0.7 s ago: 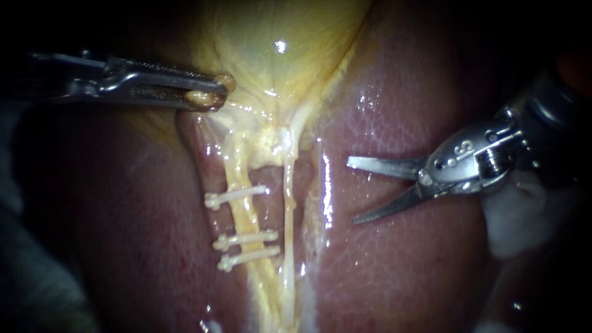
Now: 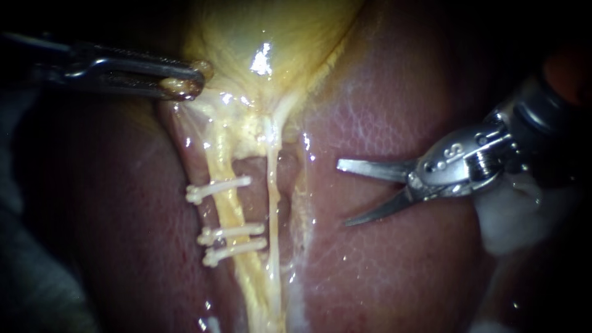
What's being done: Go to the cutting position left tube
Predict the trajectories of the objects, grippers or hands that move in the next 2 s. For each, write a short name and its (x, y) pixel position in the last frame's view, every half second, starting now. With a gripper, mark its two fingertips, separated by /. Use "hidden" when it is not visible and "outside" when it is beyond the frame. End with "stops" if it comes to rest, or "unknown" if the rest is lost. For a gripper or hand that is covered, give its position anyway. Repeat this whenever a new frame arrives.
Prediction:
right gripper: (338, 165)/(343, 225) (288, 182)/(293, 238) (255, 190)/(261, 238) (247, 192)/(246, 234) (240, 199)/(228, 239)

